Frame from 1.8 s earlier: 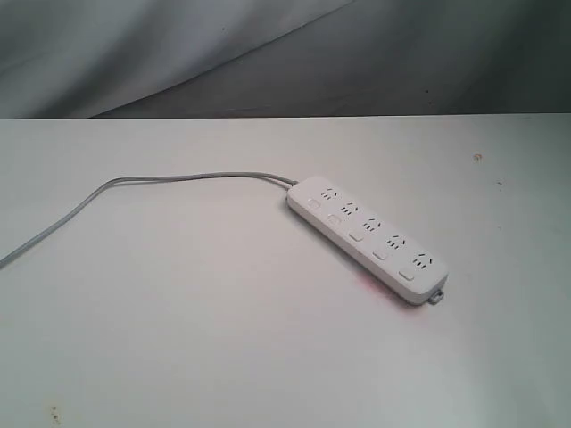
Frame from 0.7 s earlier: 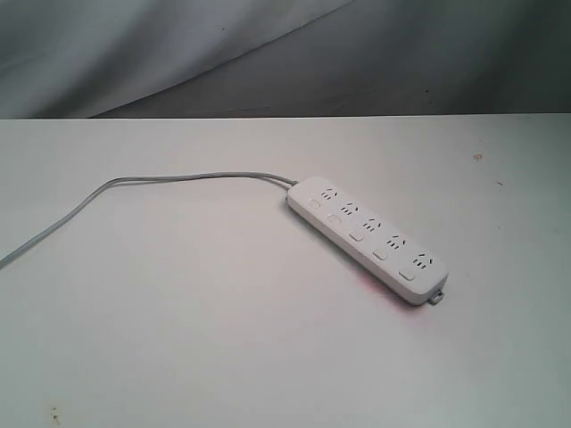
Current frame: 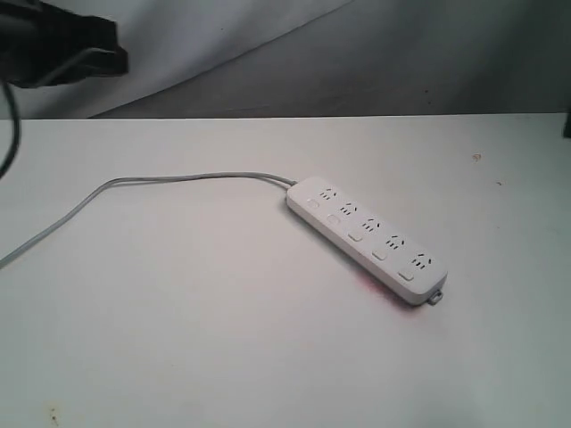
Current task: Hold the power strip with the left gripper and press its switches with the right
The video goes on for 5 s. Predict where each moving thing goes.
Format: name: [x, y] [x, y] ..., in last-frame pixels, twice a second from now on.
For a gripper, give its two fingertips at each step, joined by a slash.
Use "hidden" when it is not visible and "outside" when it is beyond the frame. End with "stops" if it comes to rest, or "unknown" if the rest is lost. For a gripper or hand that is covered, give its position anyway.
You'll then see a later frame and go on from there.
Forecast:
robot's left gripper: [176, 63]/[176, 63] [318, 152]/[318, 152] [361, 184]/[361, 184] [359, 212]/[359, 212] stops
robot's right gripper: outside [467, 204]/[467, 204] [440, 231]/[440, 231] [421, 238]/[421, 238] [405, 258]/[405, 258] [404, 269]/[404, 269] [403, 271]/[403, 271] [401, 279]/[401, 279] [409, 284]/[409, 284] [410, 288]/[410, 288] [402, 283]/[402, 283]

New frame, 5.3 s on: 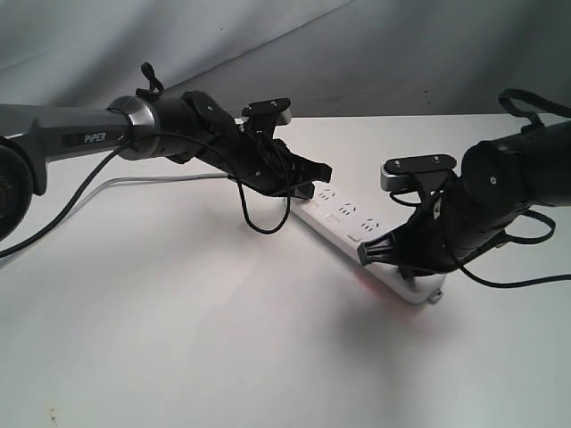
robot's right gripper: [404, 273]/[404, 273] [402, 218]/[402, 218] [384, 245]/[384, 245] [380, 251]/[380, 251] [377, 249]/[377, 249] [375, 256]/[375, 256] [372, 262]/[372, 262] [378, 253]/[378, 253] [354, 222]/[354, 222] [353, 236]/[353, 236] [353, 233]/[353, 233]

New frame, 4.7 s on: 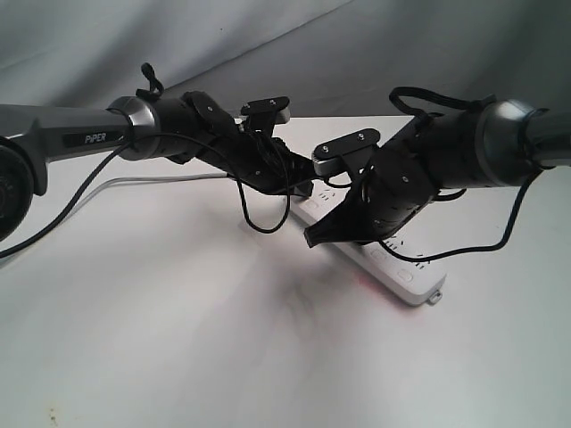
robot's left gripper: [358, 211]/[358, 211] [358, 211]/[358, 211] [358, 211]/[358, 211] [358, 211]/[358, 211] [359, 207]/[359, 207] [338, 119]/[338, 119] [236, 105]/[236, 105] [126, 163]/[126, 163] [44, 223]/[44, 223] [30, 257]/[30, 257] [20, 251]/[20, 251]
robot's right gripper: [352, 235]/[352, 235] [353, 235]/[353, 235] [348, 238]/[348, 238] [354, 247]/[354, 247] [370, 242]/[370, 242] [428, 134]/[428, 134] [539, 176]/[539, 176] outside outside outside outside

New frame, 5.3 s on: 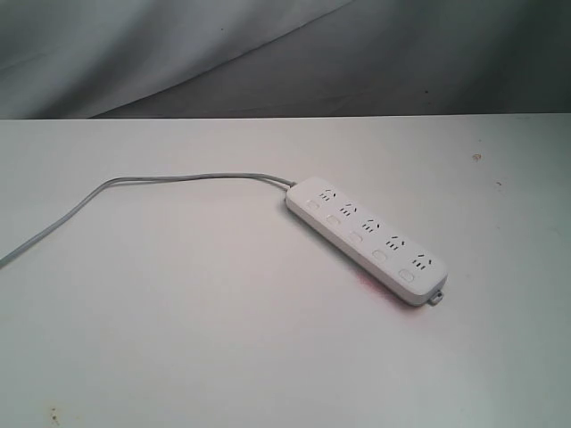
robot's left gripper: [19, 251]/[19, 251] [19, 251]/[19, 251] [7, 246]/[7, 246] outside outside stops

